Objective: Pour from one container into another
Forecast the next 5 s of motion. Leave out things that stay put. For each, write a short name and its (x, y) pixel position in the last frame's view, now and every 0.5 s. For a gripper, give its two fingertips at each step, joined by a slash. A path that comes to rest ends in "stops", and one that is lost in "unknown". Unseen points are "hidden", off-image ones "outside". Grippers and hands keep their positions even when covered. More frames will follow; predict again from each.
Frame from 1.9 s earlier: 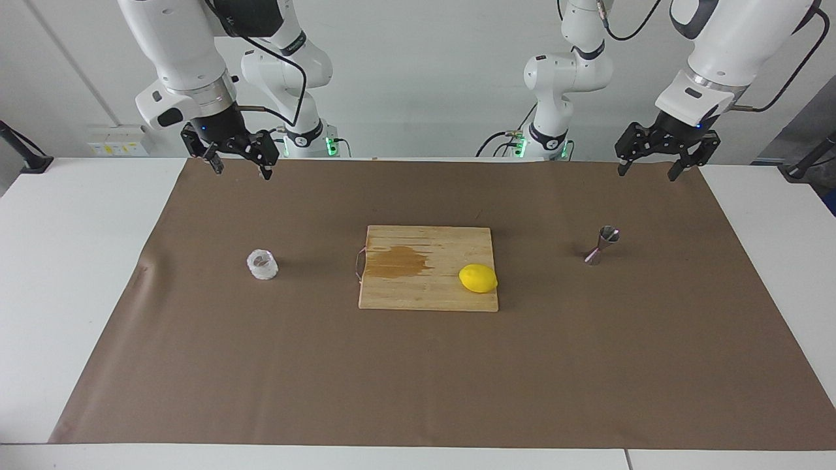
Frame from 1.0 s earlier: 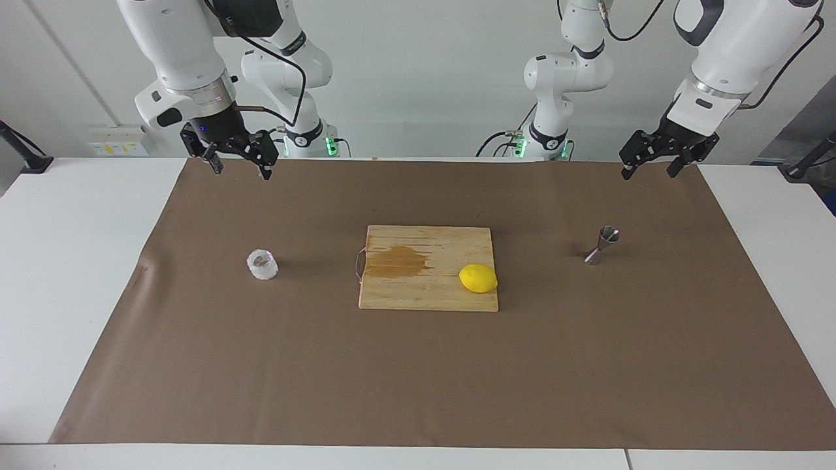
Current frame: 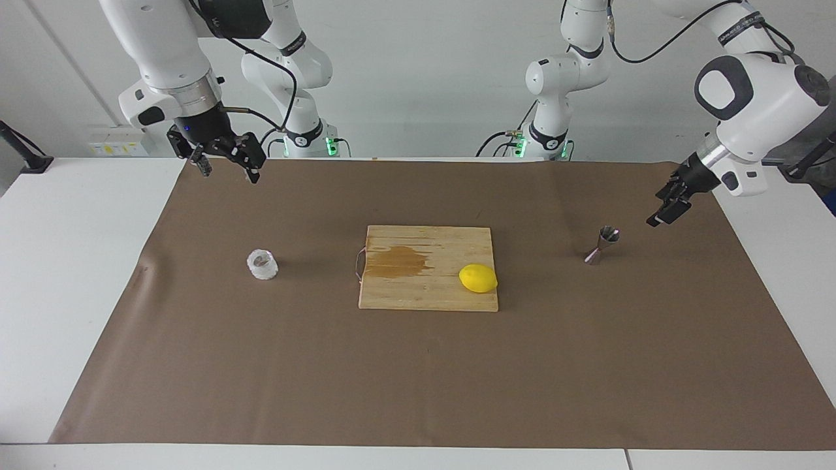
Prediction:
robot's left gripper: (653, 223)/(661, 199) (634, 243)/(633, 216) (622, 257)/(617, 229) (612, 262)/(608, 233) (610, 261)/(607, 233) (608, 259)/(605, 232) (606, 257)/(603, 233) (604, 256)/(602, 234) (603, 253)/(602, 237) (602, 250)/(601, 239) (593, 242)/(592, 230)

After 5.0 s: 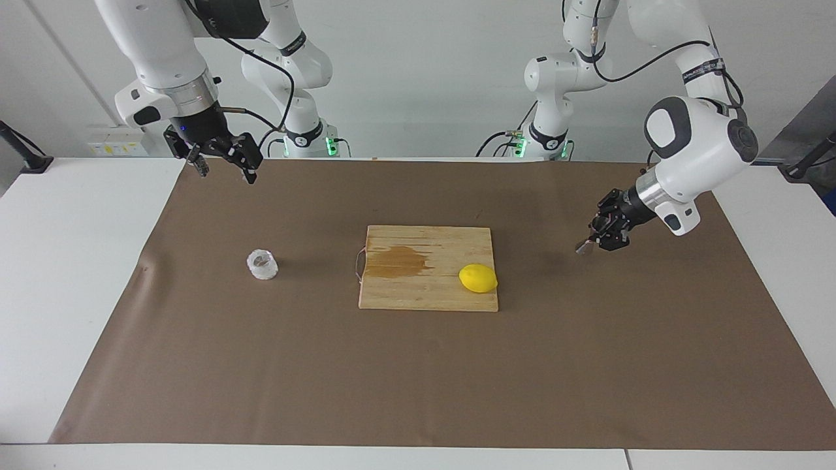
metal jigger: (593, 236) (539, 234) (478, 233) (423, 233) (399, 236) (390, 237) stops
robot's left gripper: (593, 242)/(592, 230) (540, 238)/(539, 224) (471, 229)/(471, 216) (417, 237)/(417, 224) (390, 243)/(390, 231) (385, 243)/(386, 231) (384, 244)/(385, 233) (384, 245)/(385, 231) (386, 251)/(388, 221) (393, 246)/(395, 215) (424, 239)/(426, 207)
robot's right gripper: (207, 173)/(252, 180) (207, 173)/(252, 180) (207, 173)/(252, 180) (207, 173)/(252, 180) (207, 174)/(253, 179) (209, 174)/(255, 179) (212, 174)/(257, 179) (212, 175)/(258, 178) (211, 176)/(258, 177) (217, 189)/(263, 180) (224, 216)/(261, 193)

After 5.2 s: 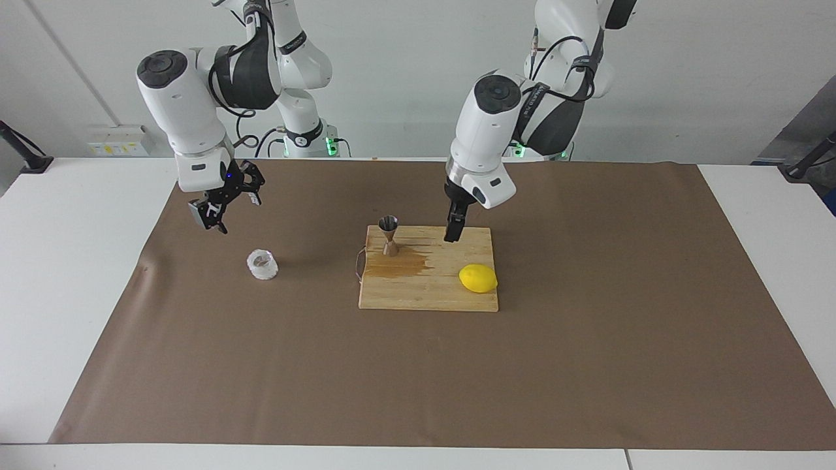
small clear glass cup: (263, 265) (263, 265) (263, 265) (263, 265) (263, 265) (263, 265) (263, 265) (264, 264) (269, 264) (289, 259) (311, 252)
robot's left gripper: (450, 240)/(455, 209) (514, 258)/(526, 228) (581, 252)/(604, 229) (620, 237)/(656, 227) (647, 208)/(690, 206) (647, 197)/(691, 195) (626, 195)/(671, 196) (627, 193)/(672, 196) (623, 177)/(668, 180) stops
robot's right gripper: (225, 230)/(257, 204) (233, 270)/(252, 240) (244, 275)/(259, 245) (247, 275)/(261, 246) (256, 282)/(269, 253) (257, 282)/(269, 253) (261, 280)/(271, 258) (264, 278)/(270, 262) (267, 280)/(273, 264) (289, 275)/(294, 259) (313, 267)/(318, 251)

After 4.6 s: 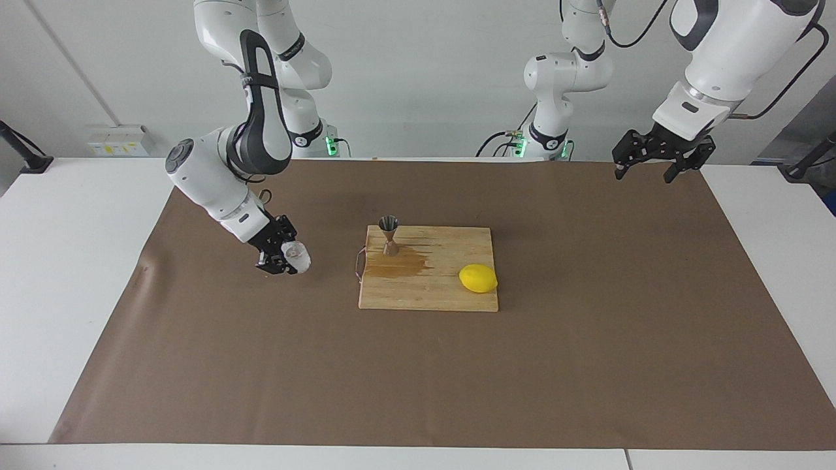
small clear glass cup: (295, 257) (317, 250) (338, 242) (348, 236) (357, 230) (362, 227) stops
robot's right gripper: (295, 272)/(300, 256) (319, 266)/(324, 249) (338, 258)/(341, 241) (345, 250)/(347, 235) (355, 244)/(356, 228) (360, 241)/(360, 226) stops

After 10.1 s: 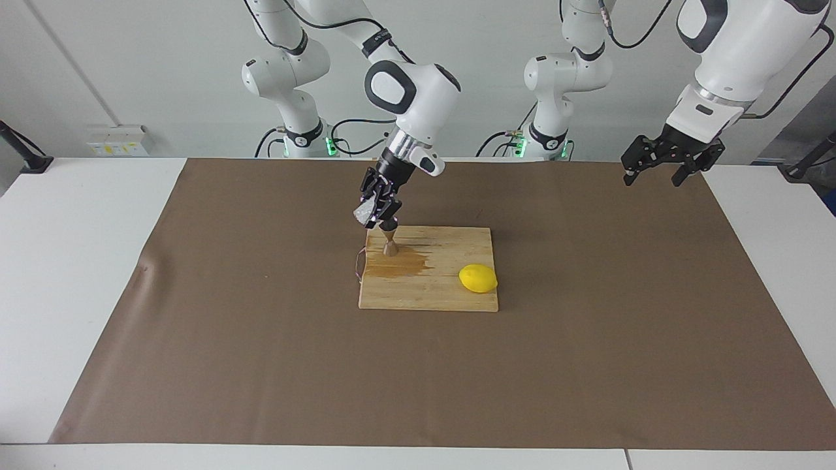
small clear glass cup: (367, 210) (361, 212) (358, 213) (358, 219) (367, 222) (367, 222) (352, 227) (335, 231) (315, 238) (298, 248) (298, 258)
robot's right gripper: (368, 227)/(361, 215) (363, 230)/(357, 217) (353, 228)/(349, 213) (357, 234)/(353, 220) (365, 236)/(362, 222) (366, 236)/(364, 222) (358, 240)/(356, 225) (336, 247)/(334, 231) (309, 254)/(308, 238) (299, 264)/(299, 248) (301, 273)/(301, 258)

